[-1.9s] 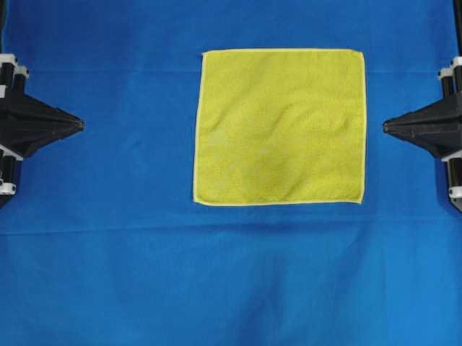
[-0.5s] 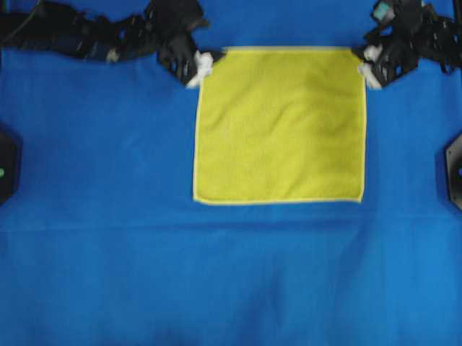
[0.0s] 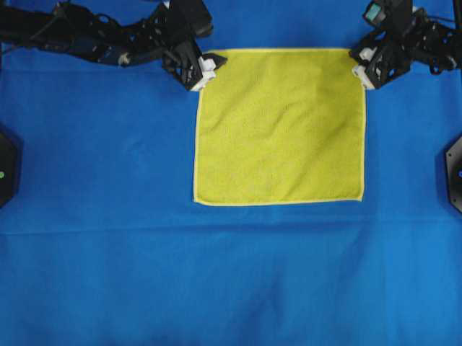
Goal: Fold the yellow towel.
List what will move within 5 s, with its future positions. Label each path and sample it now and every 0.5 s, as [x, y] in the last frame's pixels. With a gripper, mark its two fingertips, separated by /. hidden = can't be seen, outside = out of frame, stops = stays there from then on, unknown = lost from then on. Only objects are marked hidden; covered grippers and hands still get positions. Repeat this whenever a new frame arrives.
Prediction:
yellow towel: [280, 127] [280, 124] [280, 114] [280, 132] [279, 147] [279, 153] [279, 154] [279, 154] [279, 154] [279, 154] [285, 138]
robot's left gripper: [211, 30]/[228, 62] [219, 48]/[221, 52] [220, 34]/[222, 39] [215, 75]/[217, 80] [217, 152]/[217, 158] [212, 174]/[211, 180] [212, 168]/[211, 187] [210, 146]/[208, 173] [214, 109]/[215, 134] [212, 108]/[213, 131] [211, 125]/[211, 131]
robot's right gripper: [348, 59]/[369, 36] [352, 56]/[360, 47] [358, 42]/[367, 32] [358, 76]/[366, 66] [359, 144]/[364, 132] [358, 166]/[362, 154] [354, 181]/[359, 162] [354, 169]/[364, 133] [355, 134]/[373, 104] [351, 133]/[368, 107] [355, 128]/[361, 118]

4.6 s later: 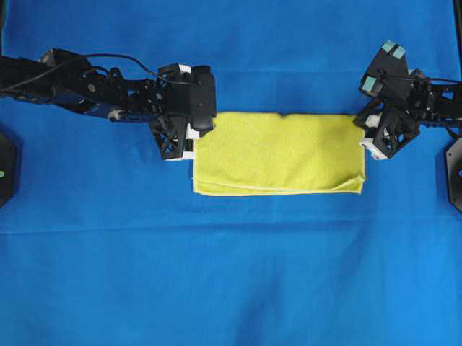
yellow towel: [279, 154] [286, 134] [294, 113] [295, 108] [291, 111] [289, 108] [308, 110] [308, 117] [272, 125] [266, 126] [260, 130]
robot's left gripper: [211, 113]/[212, 131] [210, 126]/[210, 132] [203, 121]/[202, 127] [202, 118]/[201, 125] [244, 177]/[242, 185] [275, 193]/[273, 200] [324, 199]/[322, 206] [300, 200]/[299, 206] [243, 197]/[242, 204] [248, 189]/[245, 213] [240, 177]/[233, 224]
robot's right gripper: [354, 129]/[365, 111] [355, 128]/[361, 117] [375, 93]/[383, 82] [378, 86]/[386, 74] [346, 30]/[356, 19] outside [321, 4]/outside [304, 19]/[312, 8] [249, 27]/[257, 16] [245, 35]/[258, 11] [246, 40]/[263, 2]

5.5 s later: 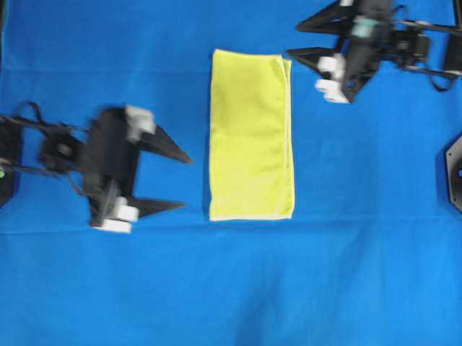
yellow towel: [251, 136] [251, 136] [251, 136] [251, 135] [251, 134] [251, 134] [252, 134] [252, 135] [252, 153] [252, 166] [252, 167]
robot's left gripper: [189, 157]/[180, 208] [146, 111]/[145, 163] [148, 109]/[147, 160] [193, 53]/[205, 95] [219, 46]/[234, 80] [226, 60]/[229, 66] [228, 50]/[231, 56] [227, 61]/[229, 67] [223, 134]/[223, 141] [223, 173]/[222, 180] [222, 170]/[221, 194]
robot's right gripper: [287, 64]/[304, 22] [330, 91]/[343, 49] [329, 90]/[342, 48] [289, 67]/[308, 33] [276, 79]/[294, 49] [281, 73]/[288, 62] [283, 62]/[290, 50] [285, 65]/[293, 53] [289, 126]/[294, 111] [289, 164]/[293, 150] [282, 183]/[289, 153]

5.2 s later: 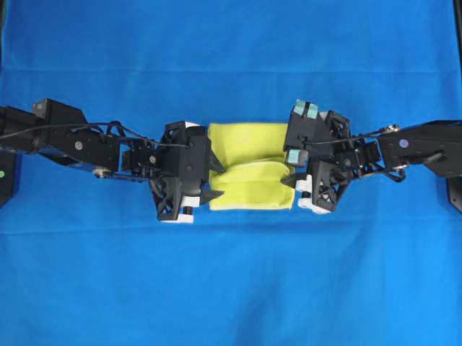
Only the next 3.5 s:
robot's left gripper: [223, 167]/[220, 196] [207, 175]/[202, 208] [143, 154]/[137, 191] [86, 148]/[79, 184] [77, 147]/[70, 182] [77, 145]/[71, 180] stops
robot's right gripper: [284, 189]/[292, 151] [306, 182]/[313, 139] [361, 164]/[365, 117] [385, 160]/[388, 117] stops

